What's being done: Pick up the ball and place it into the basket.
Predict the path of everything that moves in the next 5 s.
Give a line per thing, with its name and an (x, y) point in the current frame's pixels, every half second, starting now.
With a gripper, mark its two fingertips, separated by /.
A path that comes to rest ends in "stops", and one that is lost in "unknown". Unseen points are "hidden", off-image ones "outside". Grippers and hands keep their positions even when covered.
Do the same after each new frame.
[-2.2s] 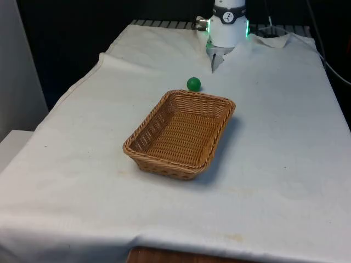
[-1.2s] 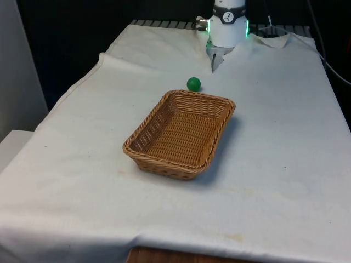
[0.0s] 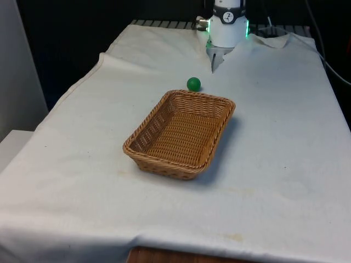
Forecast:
black two-finger gripper: (205, 9)/(241, 7) (200, 21)/(236, 19) (195, 33)/(230, 31) (189, 46)/(222, 45) (184, 57)/(216, 56) (180, 65)/(211, 66) (178, 69)/(208, 72) (177, 72)/(207, 76) (175, 75)/(205, 81) (176, 80)/(202, 85) (178, 85)/(198, 88)

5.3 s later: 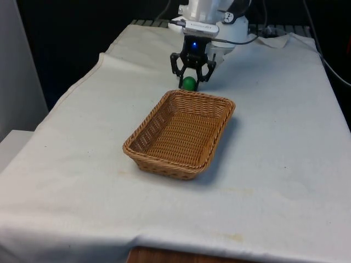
green ball: (189, 84) (193, 76) (194, 68) (192, 62) (189, 57) (186, 62) (183, 75) (179, 91) (177, 114) (179, 127) (176, 127)
black two-finger gripper: (180, 88)/(195, 90) (183, 80)/(200, 83) (184, 73)/(202, 75) (182, 68)/(200, 69) (179, 63)/(197, 64) (175, 69)/(195, 70) (171, 81)/(192, 84) (168, 99)/(189, 101) (166, 121)/(188, 123) (167, 133)/(189, 136) (160, 128)/(199, 133)

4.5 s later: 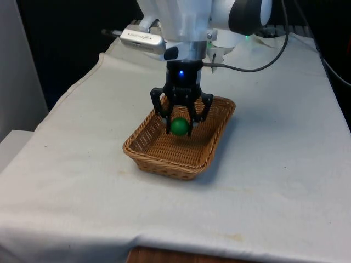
green ball: (179, 127) (176, 127) (176, 114) stops
black two-finger gripper: (167, 133)/(189, 136) (160, 128)/(199, 133) (161, 121)/(201, 124) (169, 97)/(211, 99) (178, 82)/(219, 82) (186, 68)/(227, 67) (196, 62)/(235, 59) (209, 62)/(249, 57) (204, 60)/(244, 57) (198, 57)/(237, 56) (192, 51)/(231, 51)

